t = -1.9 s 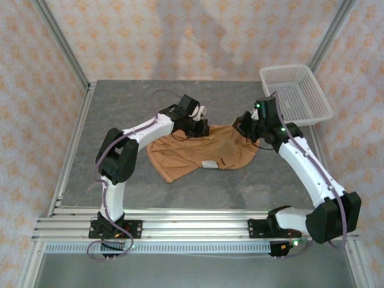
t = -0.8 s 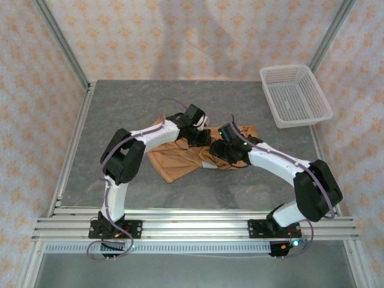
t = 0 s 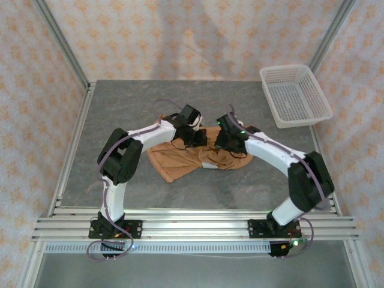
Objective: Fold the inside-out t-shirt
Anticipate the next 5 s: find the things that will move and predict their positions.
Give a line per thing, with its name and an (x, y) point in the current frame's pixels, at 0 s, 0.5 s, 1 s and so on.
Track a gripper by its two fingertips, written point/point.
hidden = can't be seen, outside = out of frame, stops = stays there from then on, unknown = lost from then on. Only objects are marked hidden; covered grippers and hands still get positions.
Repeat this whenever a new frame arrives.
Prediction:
robot's left gripper: (206, 144)/(206, 144) (226, 143)/(227, 143) (230, 148)/(231, 148) (227, 146)/(227, 146) (225, 145)/(225, 145) (224, 145)/(225, 145) (214, 134)/(214, 134) (209, 140)/(209, 140) (210, 132)/(210, 131) (210, 135)/(210, 134) (228, 144)/(228, 144)
robot's right gripper: (223, 143)/(223, 143) (254, 143)/(255, 143) (244, 149)/(244, 149) (242, 154)/(242, 154) (241, 147)/(249, 152) (243, 143)/(243, 143) (244, 124)/(244, 124) (236, 139)/(237, 139) (214, 144)/(222, 148) (246, 133)/(246, 133) (254, 164)/(258, 167)

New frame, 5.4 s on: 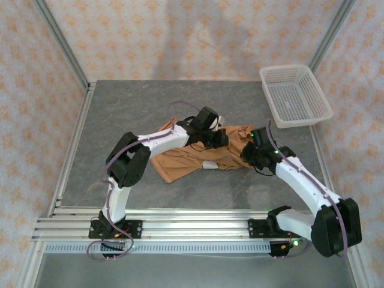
robot's left gripper: (228, 144)/(229, 144) (219, 149)/(228, 147) (215, 158)/(221, 156) (217, 154)/(221, 153) (218, 151)/(223, 150) (229, 145)/(235, 145) (234, 148)/(241, 149) (238, 151)/(239, 151) (243, 138)/(243, 138) (239, 143)/(240, 143) (237, 147)/(237, 147)
robot's right gripper: (245, 154)/(247, 156) (240, 156)/(247, 160) (241, 148)/(241, 148) (247, 132)/(248, 135) (249, 136)/(250, 137) (249, 157)/(249, 157) (250, 154)/(250, 154) (250, 158)/(250, 158) (255, 165)/(255, 165) (252, 153)/(252, 153) (248, 149)/(252, 153)

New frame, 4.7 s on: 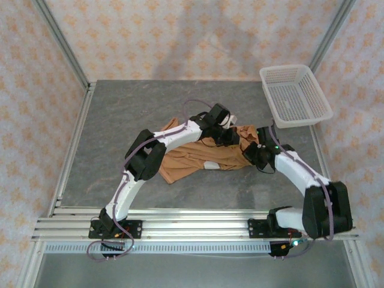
robot's left gripper: (239, 143)/(239, 143) (234, 151)/(234, 151) (234, 151)/(235, 151) (234, 151)/(235, 151) (234, 151)/(235, 151) (234, 150)/(234, 150) (238, 137)/(238, 137) (179, 128)/(187, 125) (157, 145)/(164, 144) (156, 154)/(160, 153) (155, 156)/(159, 155)
robot's right gripper: (247, 156)/(247, 156) (249, 147)/(255, 153) (252, 149)/(252, 149) (244, 155)/(247, 157) (247, 151)/(253, 155) (251, 151)/(251, 151) (251, 131)/(251, 131) stops

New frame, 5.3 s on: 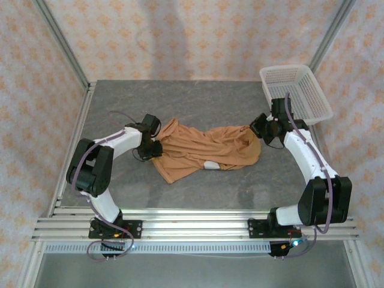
orange t-shirt: (201, 149) (192, 142) (182, 135) (174, 131) (169, 137) (169, 137) (169, 136) (168, 135) (174, 133) (197, 126) (180, 123)
robot's left gripper: (154, 157)/(158, 156) (156, 150)/(156, 150) (106, 89)/(106, 89) (111, 90)/(111, 90) (136, 121)/(136, 121) (140, 130)/(140, 130) (140, 131)/(140, 131) (140, 132)/(140, 132) (129, 121)/(129, 121) (118, 108)/(118, 108) (90, 82)/(91, 82)
robot's right gripper: (252, 129)/(252, 129) (253, 125)/(253, 125) (293, 96)/(293, 96) (297, 87)/(297, 87) (229, 129)/(229, 129) (205, 146)/(212, 148) (200, 145)/(208, 146) (202, 148)/(206, 149) (214, 113)/(214, 113) (240, 99)/(240, 99) (265, 89)/(265, 89)

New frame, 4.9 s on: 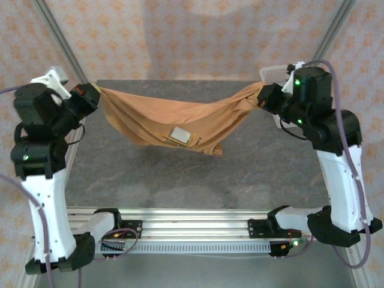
orange t-shirt: (179, 119) (184, 137) (192, 146) (192, 146) (192, 145) (192, 148) (192, 149) (192, 147) (191, 145) stops
robot's left gripper: (96, 87)/(96, 87) (129, 76)/(129, 76) (140, 127)/(150, 123) (153, 177)/(163, 175) (163, 176)/(164, 176) (126, 144)/(127, 144) (128, 132)/(132, 129) (179, 138)/(188, 139) (203, 152)/(212, 153) (208, 156)/(215, 157) (214, 134)/(215, 134)
robot's right gripper: (260, 92)/(260, 92) (249, 78)/(250, 78) (232, 124)/(241, 127) (232, 165)/(239, 167) (231, 168)/(231, 168) (256, 152)/(256, 152) (249, 135)/(251, 135) (231, 150)/(239, 154) (233, 166)/(233, 166) (234, 162)/(234, 162) (240, 163)/(240, 163)

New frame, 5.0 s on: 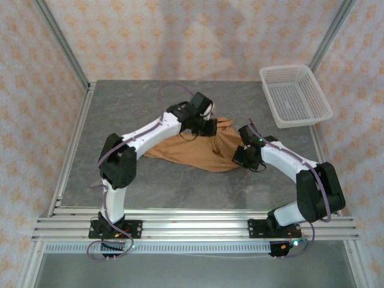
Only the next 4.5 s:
robot's left gripper: (214, 133)/(215, 133) (217, 132)/(217, 132) (216, 134)/(216, 134) (213, 140)/(214, 140) (209, 136)/(209, 136) (209, 137)/(210, 137) (209, 138)/(209, 138) (206, 136)/(206, 136) (211, 129)/(211, 129) (207, 136)/(208, 136)
robot's right gripper: (240, 163)/(240, 163) (244, 159)/(246, 160) (222, 149)/(222, 149) (231, 140)/(234, 143) (228, 147)/(230, 150) (218, 147)/(222, 151) (214, 141)/(219, 145) (219, 142)/(219, 142) (228, 149)/(228, 149) (221, 151)/(226, 154)

